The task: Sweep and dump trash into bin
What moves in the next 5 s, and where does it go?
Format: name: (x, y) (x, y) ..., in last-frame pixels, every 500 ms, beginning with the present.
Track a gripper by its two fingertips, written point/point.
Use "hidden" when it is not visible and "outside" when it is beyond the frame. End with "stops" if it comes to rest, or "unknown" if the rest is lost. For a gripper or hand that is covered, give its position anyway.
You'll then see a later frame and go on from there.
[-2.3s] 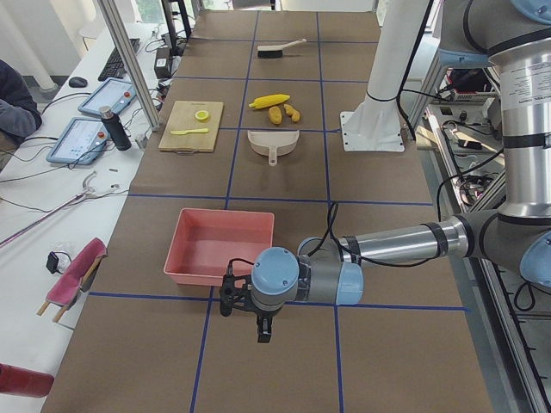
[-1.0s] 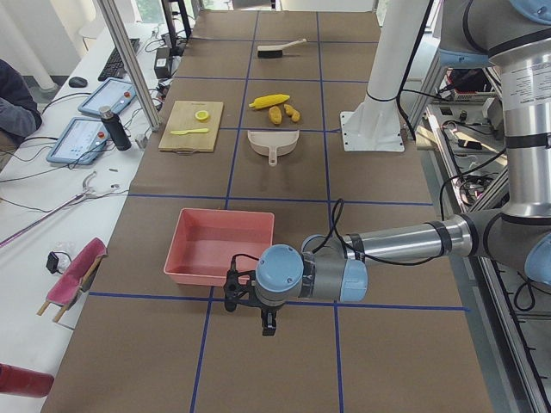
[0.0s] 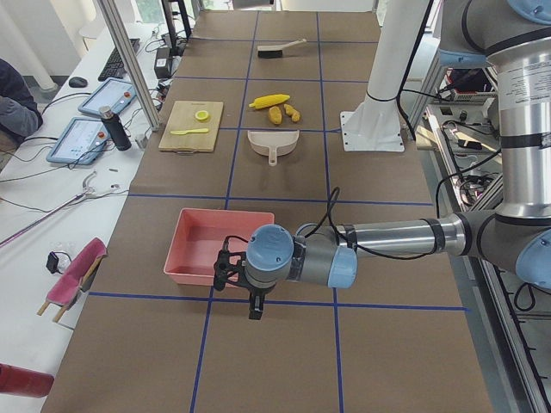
beige hand brush with black bristles: (277, 49) (277, 49) (277, 49) (277, 49) (277, 49) (277, 49) (277, 49) (276, 48) (271, 43) (265, 39) (262, 51)
robot's left gripper: (254, 308)/(258, 275) (229, 267)/(240, 240) (239, 214)/(256, 195) (258, 171)/(279, 159) (268, 161)/(289, 154) (260, 155)/(282, 155) (261, 152)/(283, 153) (261, 154)/(282, 155) (257, 156)/(279, 157) (256, 154)/(278, 155) (262, 157)/(283, 157)
robot's right gripper: (274, 6)/outside (285, 18)/(285, 12) (292, 30)/(290, 22) (293, 43)/(291, 35) (295, 48)/(292, 40) (296, 49)/(294, 42) (297, 50)/(295, 45) (296, 49)/(296, 47) (293, 44)/(292, 42) (287, 39)/(286, 37) (284, 43)/(283, 40)

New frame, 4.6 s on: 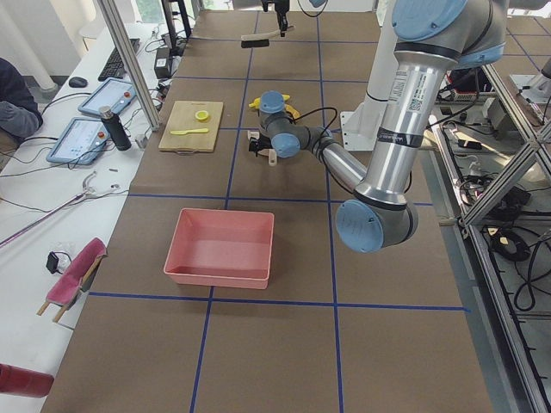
beige hand brush with black bristles: (262, 39) (262, 55) (262, 71) (269, 78) (276, 84) (280, 92) (282, 99) (285, 105) (288, 111) (291, 119) (293, 123)
yellow toy corn cob: (269, 101) (269, 101) (269, 101) (269, 101) (269, 101) (270, 103) (271, 108) (272, 113) (272, 118) (272, 125) (272, 131)
tan toy ginger root: (292, 113) (292, 113) (292, 113) (292, 113) (292, 113) (293, 114) (296, 115) (300, 117) (304, 119) stops
robot's left gripper: (257, 155)/(279, 155) (263, 158)/(284, 158) (265, 159)/(286, 159) stops
robot's right gripper: (285, 38)/(284, 36) (284, 48)/(282, 44) (284, 67)/(282, 63) (291, 78)/(290, 74) (298, 85)/(297, 81) (300, 92)/(299, 88) (302, 99)/(301, 96) (304, 108)/(304, 105) (307, 113)/(307, 110) (311, 119)/(311, 116) (312, 126)/(312, 124)

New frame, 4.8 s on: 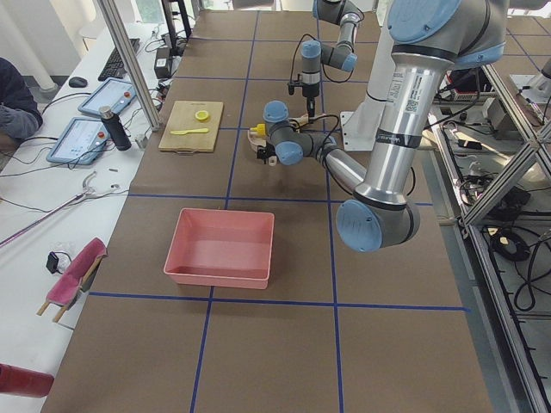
beige hand brush with black bristles: (293, 123) (293, 123) (293, 123) (299, 118) (306, 112) (314, 106) (319, 104) (324, 104) (323, 105) (318, 108) (314, 112)
robot's left gripper: (266, 162)/(287, 162) (266, 162)/(287, 162) (266, 162)/(287, 162) (267, 161)/(286, 161) (269, 161)/(281, 161) (267, 160)/(277, 161) (263, 160)/(274, 161) (258, 158)/(269, 159) (254, 156)/(264, 158) stops
robot's right gripper: (312, 124)/(311, 122) (312, 127)/(312, 125) (313, 125)/(313, 124) (315, 110)/(316, 109) (324, 104)/(325, 102) (336, 108)/(337, 105) (338, 101)/(338, 98) (346, 103)/(347, 101) (346, 107)/(347, 104) (340, 111)/(341, 108) (335, 114)/(336, 112)

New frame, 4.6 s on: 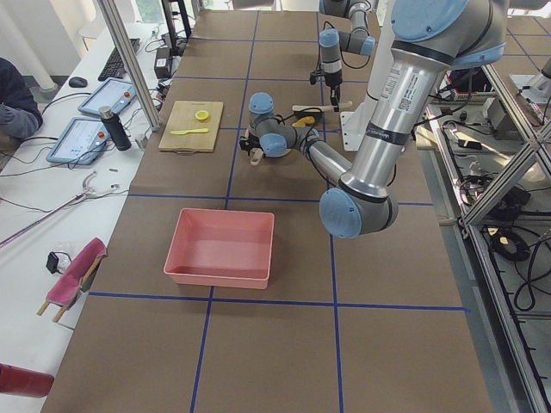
beige hand brush with black bristles: (317, 109) (313, 113) (309, 116) (304, 120) (299, 123) (295, 126) (292, 126) (289, 126) (289, 121) (291, 115) (293, 108)
tan toy ginger root: (305, 121) (301, 124) (298, 126) (295, 128) hidden hidden hidden hidden hidden hidden hidden
robot's left gripper: (252, 155)/(262, 156) (251, 154)/(262, 156) (250, 154)/(261, 156) (248, 154)/(259, 156) (247, 154)/(258, 157) (247, 154)/(258, 156) (247, 154)/(258, 156) (245, 153)/(256, 155) (243, 153)/(257, 155) stops
robot's right gripper: (338, 113)/(339, 110) (334, 115)/(334, 113) (329, 118)/(330, 116) (325, 123)/(326, 121) (319, 125)/(320, 123) (313, 129)/(314, 128) (309, 129)/(311, 129) (305, 128)/(307, 128) (304, 127)/(306, 127) (305, 120)/(307, 121) (310, 110)/(312, 111)

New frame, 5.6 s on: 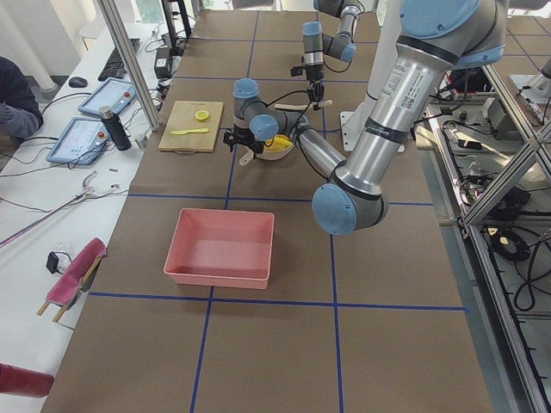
beige hand brush with black bristles: (298, 109) (300, 109) (303, 109) (305, 108) (305, 105) (305, 103) (306, 101) (307, 100) (305, 99) (304, 97) (309, 103)
robot's left gripper: (233, 151)/(253, 158) (233, 155)/(253, 160) (237, 157)/(256, 162) (240, 159)/(256, 163) (241, 160)/(255, 163) (245, 161)/(251, 163) (246, 161)/(250, 162) (248, 162)/(249, 162) (249, 162)/(249, 163) (250, 163)/(251, 163) (255, 166)/(255, 166)
robot's right gripper: (318, 112)/(320, 111) (323, 114)/(325, 112) (324, 116)/(326, 114) (324, 110)/(326, 108) (322, 105)/(324, 103) (325, 105)/(327, 103) (330, 105)/(332, 102) (329, 102)/(331, 99) (326, 101)/(327, 98) (326, 100)/(327, 97) (336, 105)/(337, 102)

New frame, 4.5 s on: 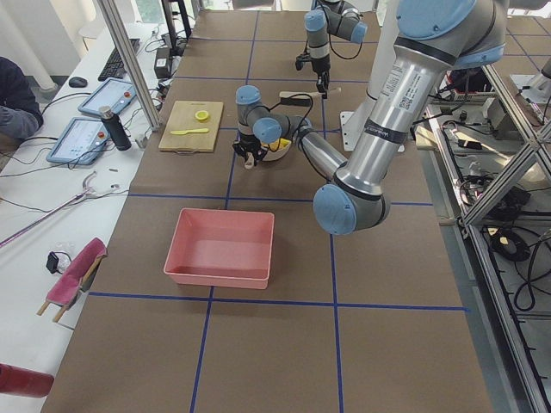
beige hand brush with black bristles: (304, 97) (309, 104) (314, 110) (312, 115) (305, 119) (297, 123) (291, 126) (289, 126) (287, 126) (284, 122) (283, 117)
robot's left gripper: (251, 163)/(251, 163) (255, 166)/(255, 166) (256, 165)/(257, 165) (259, 167)/(260, 167) (261, 166)/(262, 166) (262, 166)/(262, 166) (262, 165)/(262, 165) (261, 164)/(262, 164) (261, 164)/(262, 165) (264, 165)/(264, 165) (266, 167)/(267, 167)
robot's right gripper: (326, 100)/(327, 97) (336, 105)/(337, 102) (340, 110)/(341, 107) (335, 117)/(336, 114) (328, 119)/(328, 116) (318, 125)/(318, 122) (310, 129)/(311, 126) (305, 128)/(305, 126) (304, 129)/(304, 127) (302, 125)/(303, 124) (300, 119)/(301, 117)

